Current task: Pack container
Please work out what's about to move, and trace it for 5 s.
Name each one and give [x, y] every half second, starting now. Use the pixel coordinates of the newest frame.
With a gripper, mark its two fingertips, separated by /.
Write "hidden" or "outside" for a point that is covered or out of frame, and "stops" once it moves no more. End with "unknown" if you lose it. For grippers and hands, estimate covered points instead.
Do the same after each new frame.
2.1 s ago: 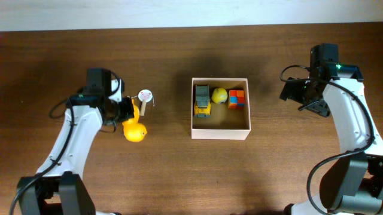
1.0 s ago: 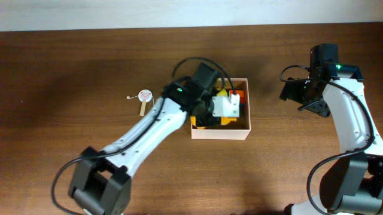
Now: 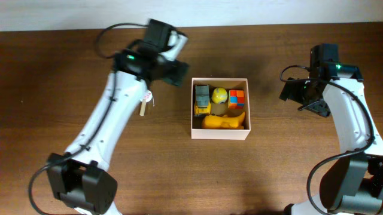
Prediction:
small white rattle drum with wooden handle: [144, 100] [144, 100] [144, 100] [144, 100] [145, 100] [146, 100] [157, 88] [195, 80] [223, 89] [226, 94] [229, 100]
robot's left gripper: [153, 58]/[180, 71] [128, 87]/[155, 89] [132, 102]/[158, 103] [136, 110]/[161, 110] [141, 108]/[156, 108] [147, 108]/[150, 108] [153, 97]/[156, 97] [187, 87]/[189, 89] [220, 86]/[222, 89] [219, 92]/[220, 95] [219, 100]/[220, 105]

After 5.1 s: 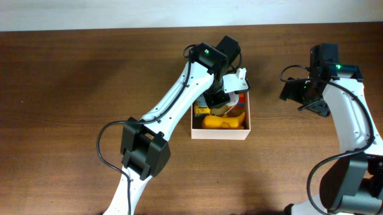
small white rattle drum with wooden handle: [230, 100] [229, 106] [228, 112] stops
robot's left gripper: [217, 97]/[222, 108] [215, 88]/[225, 113] [155, 53]/[181, 66] [108, 59]/[139, 65] [108, 60]/[138, 66] [82, 17]/[122, 29] [80, 75]/[118, 83] [98, 115]/[132, 123] [102, 127]/[135, 134] [105, 132]/[137, 140] [105, 132]/[137, 140]

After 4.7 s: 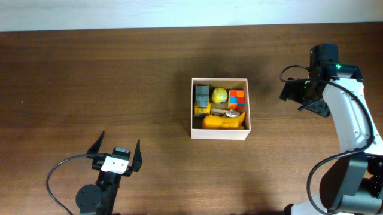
robot's right gripper: [285, 98]/[313, 110] [285, 98]/[313, 110] [277, 95]/[306, 106] [282, 96]/[317, 102] [269, 111]/[303, 105] [259, 134]/[289, 126] [256, 140]/[286, 131] stops

